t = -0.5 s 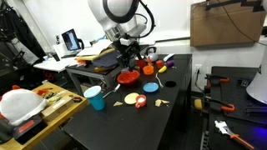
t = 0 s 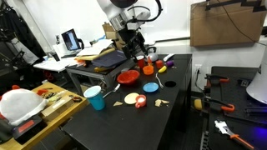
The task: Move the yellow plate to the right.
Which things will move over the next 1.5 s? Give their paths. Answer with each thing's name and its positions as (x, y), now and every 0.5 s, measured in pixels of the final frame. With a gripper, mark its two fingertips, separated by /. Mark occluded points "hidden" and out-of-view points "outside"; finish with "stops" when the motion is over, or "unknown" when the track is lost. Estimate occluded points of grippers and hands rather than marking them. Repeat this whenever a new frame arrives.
gripper: (144, 53)/(137, 62) (146, 47)/(138, 56) (148, 44)/(140, 53) unknown

